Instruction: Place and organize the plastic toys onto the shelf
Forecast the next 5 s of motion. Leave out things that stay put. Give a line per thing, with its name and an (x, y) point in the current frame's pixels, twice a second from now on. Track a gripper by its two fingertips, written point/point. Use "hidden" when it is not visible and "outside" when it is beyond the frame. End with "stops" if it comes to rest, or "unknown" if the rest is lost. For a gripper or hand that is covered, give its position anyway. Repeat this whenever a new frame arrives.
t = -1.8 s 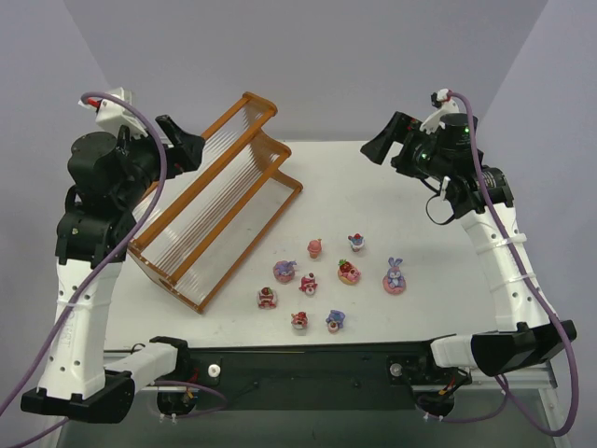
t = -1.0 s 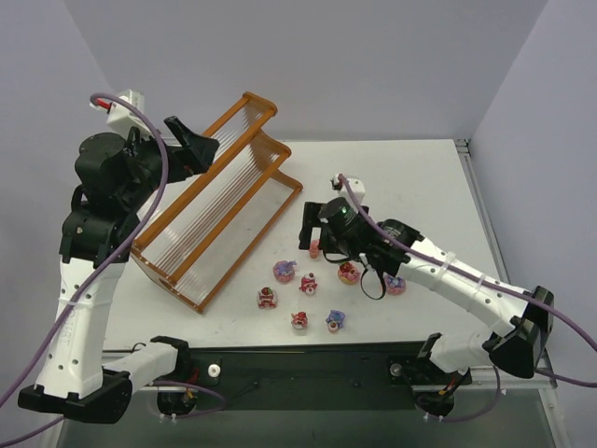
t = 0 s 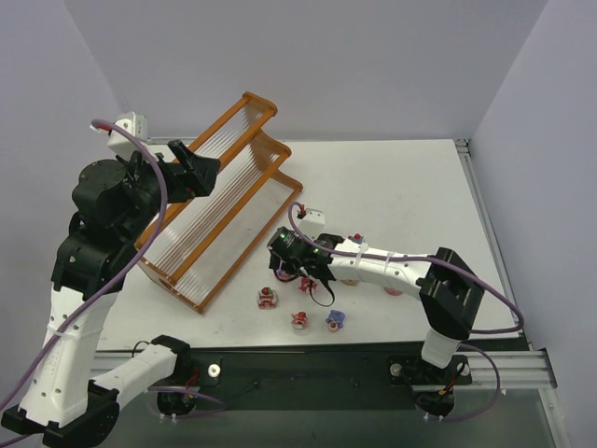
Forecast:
purple figure on pink donut: (285, 271) (281, 272) (279, 273) (282, 273) (284, 266) (284, 267) (284, 267) (284, 268) (284, 268) (283, 257) (278, 215)
robot's right gripper: (280, 261)/(303, 265) (280, 260)/(295, 263) (285, 261)/(289, 262) (284, 258)/(287, 259) (282, 250)/(283, 250) (283, 248)/(287, 249) (283, 247)/(291, 250) (287, 254)/(293, 256) (288, 257)/(288, 257) (286, 245)/(287, 245) (283, 199)/(283, 200)

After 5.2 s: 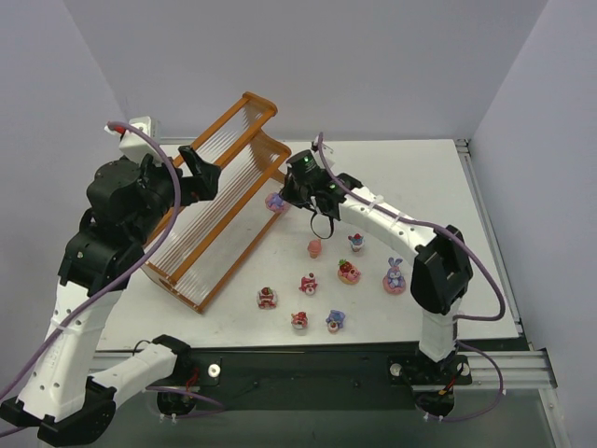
robot's left gripper: (182, 170)/(219, 166) (183, 170)/(221, 166) (185, 169)/(223, 166) (183, 169)/(221, 166) (183, 169)/(221, 166) (175, 174)/(214, 170) (174, 192)/(212, 192) (185, 202)/(221, 202) (187, 206)/(222, 206) (188, 206)/(223, 205) (181, 202)/(217, 200)
robot's right gripper: (281, 194)/(282, 195) (273, 186)/(274, 186) (276, 190)/(277, 191) (277, 193)/(277, 193) (271, 187)/(284, 196) (270, 193)/(285, 202) (288, 222)/(305, 228) (324, 277)/(343, 282) (338, 304)/(355, 315) (335, 299)/(345, 316) (332, 304)/(340, 317)

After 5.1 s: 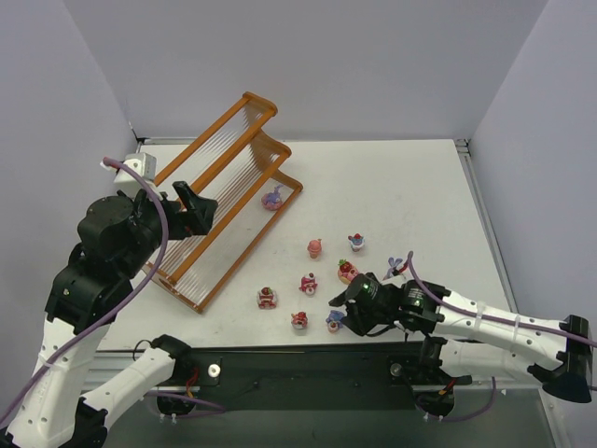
small blue-purple bunny toy: (335, 321) (335, 321) (336, 320) (337, 318) (337, 318) (330, 301) (303, 265) (268, 241) (248, 240) (247, 234) (242, 233)
robot's left gripper: (181, 202)/(217, 200) (177, 200)/(214, 198) (178, 199)/(214, 197) (178, 199)/(214, 197) (177, 200)/(214, 197) (176, 199)/(213, 197) (166, 192)/(204, 189) (165, 193)/(204, 190) (165, 191)/(204, 189) (169, 190)/(208, 187) (170, 190)/(209, 187)
robot's right gripper: (331, 304)/(340, 317) (330, 311)/(337, 321) (331, 313)/(331, 314) (328, 306)/(335, 317) (333, 310)/(337, 315) (336, 305)/(336, 306) (313, 260)/(314, 261) (263, 238)/(263, 238) (247, 236)/(247, 236) (247, 229)/(247, 229) (242, 229)/(243, 230)

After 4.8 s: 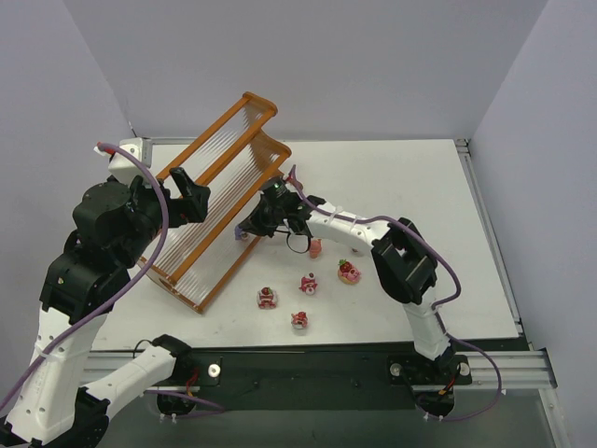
robot's left gripper: (169, 190)/(208, 187) (170, 190)/(209, 187) (169, 190)/(208, 187) (169, 190)/(208, 188) (169, 191)/(208, 189) (172, 199)/(210, 197) (182, 204)/(218, 203) stops
robot's right gripper: (242, 227)/(242, 227) (242, 229)/(242, 230) (238, 226)/(243, 231) (233, 222)/(241, 230) (241, 225)/(250, 233) (347, 235)/(350, 239) (400, 257)/(404, 263) (402, 261)/(406, 267) (400, 253)/(404, 260) (399, 258)/(402, 264) (399, 259)/(399, 259)

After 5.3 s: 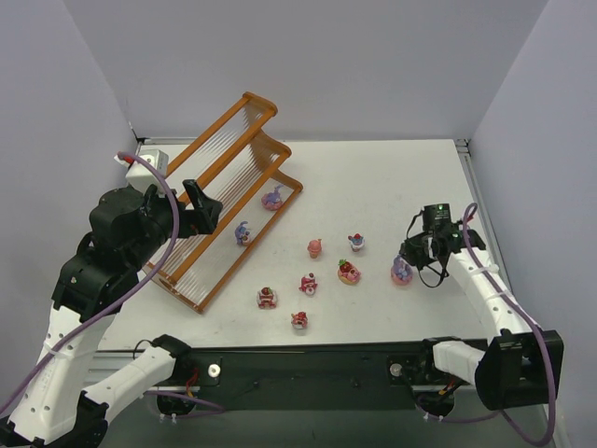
upright purple bunny on pink base: (402, 269) (375, 229) (293, 240) (246, 252) (225, 258) (215, 258) (214, 264) (212, 268) (211, 268) stops
robot's left gripper: (185, 203)/(221, 202) (185, 202)/(221, 201) (172, 194)/(210, 191) (146, 191)/(187, 187) (134, 189)/(178, 183) (125, 190)/(170, 184) (106, 198)/(154, 191) (77, 212)/(129, 201) stops
robot's right gripper: (400, 253)/(401, 254) (373, 214)/(373, 214) (278, 227)/(279, 228) (244, 237)/(244, 237) (225, 245)/(225, 245) (216, 243)/(217, 244) (214, 252)/(214, 253) (212, 255)/(212, 256) (210, 255)/(210, 256) (208, 253)/(208, 253) (206, 251)/(209, 257)

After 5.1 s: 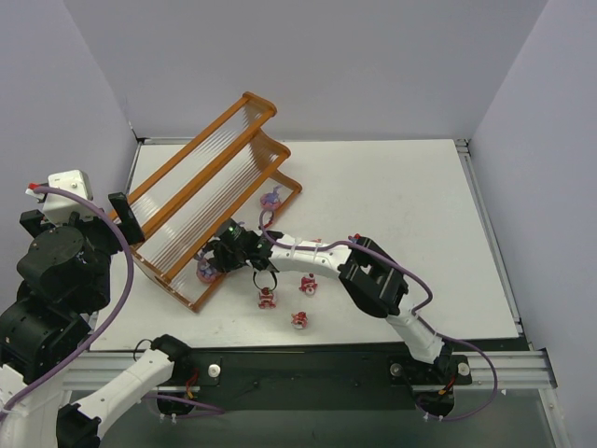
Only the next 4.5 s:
robot's left gripper: (77, 213)/(129, 202) (77, 213)/(129, 202) (78, 213)/(129, 202) (84, 211)/(135, 201) (102, 205)/(151, 198) (105, 204)/(154, 198) stops
robot's right gripper: (205, 250)/(209, 258) (201, 245)/(210, 263) (201, 247)/(208, 261) (216, 259)/(216, 259) (213, 248)/(213, 248) (208, 248)/(208, 248) (204, 252)/(204, 252) (196, 251)/(196, 251) (195, 250)/(195, 250) (203, 244)/(203, 244)

